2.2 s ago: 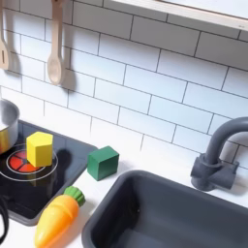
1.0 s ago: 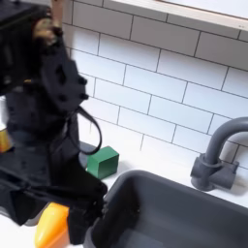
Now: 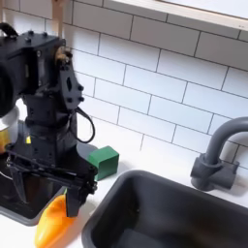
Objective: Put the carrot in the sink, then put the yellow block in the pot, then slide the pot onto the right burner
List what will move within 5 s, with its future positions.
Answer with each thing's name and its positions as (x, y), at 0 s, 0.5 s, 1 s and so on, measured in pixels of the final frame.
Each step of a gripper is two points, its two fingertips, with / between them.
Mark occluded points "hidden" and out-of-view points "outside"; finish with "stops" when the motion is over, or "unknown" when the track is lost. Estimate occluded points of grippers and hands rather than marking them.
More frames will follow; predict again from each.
orange toy carrot: (58, 218) (58, 218) (58, 218) (58, 218) (60, 218) (80, 220) (116, 230) (155, 246) (153, 245) stops
gripper: (38, 195)/(75, 206) (37, 198)/(73, 209) (45, 202)/(79, 214) (44, 212)/(77, 223) (49, 218)/(72, 227) (75, 220)/(98, 230) (94, 215)/(123, 228) (106, 224)/(140, 242) (82, 218)/(118, 234) (41, 185)/(78, 196) (7, 166)/(44, 173)

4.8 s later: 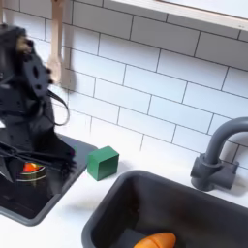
gripper: (21, 173)/(58, 182) (1, 163)/(38, 169) (2, 162)/(38, 169) (5, 143)/(40, 145) (8, 98)/(42, 101) (3, 61)/(37, 65) outside/(30, 41) outside/(23, 37) outside/(14, 30) outside outside

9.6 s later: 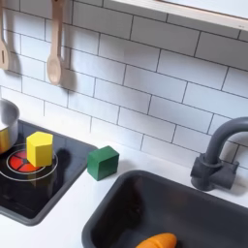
gripper: outside outside/(2, 4) outside/(19, 40) (0, 57)/(33, 66) (1, 58)/(34, 68) (7, 61)/(38, 69) (17, 50)/(45, 59) (20, 60)/(48, 71) (18, 77)/(45, 88) (26, 85)/(52, 96) (28, 91)/(59, 99)

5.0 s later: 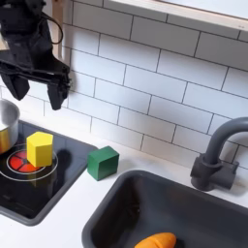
gripper: (28, 91)/(59, 99) (25, 95)/(56, 103) (18, 104)/(49, 112) (19, 111)/(50, 118) (24, 118)/(54, 126) (29, 124)/(58, 131) (30, 127)/(59, 133) (30, 131)/(58, 136) (29, 137)/(57, 142) (29, 143)/(57, 148) (32, 145)/(60, 151)

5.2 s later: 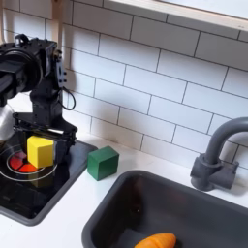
yellow pentagonal block: (40, 151) (37, 148) (36, 142) (37, 133) (35, 125) (30, 115) (20, 105) (5, 94) (0, 88) hidden hidden
gripper: (33, 148)/(60, 154) (37, 148)/(57, 153) (33, 138)/(52, 141) (34, 127)/(53, 130) (35, 123)/(55, 125) (34, 112)/(54, 114) (18, 102)/(39, 103) (2, 89)/(24, 90) outside/(6, 85) outside outside

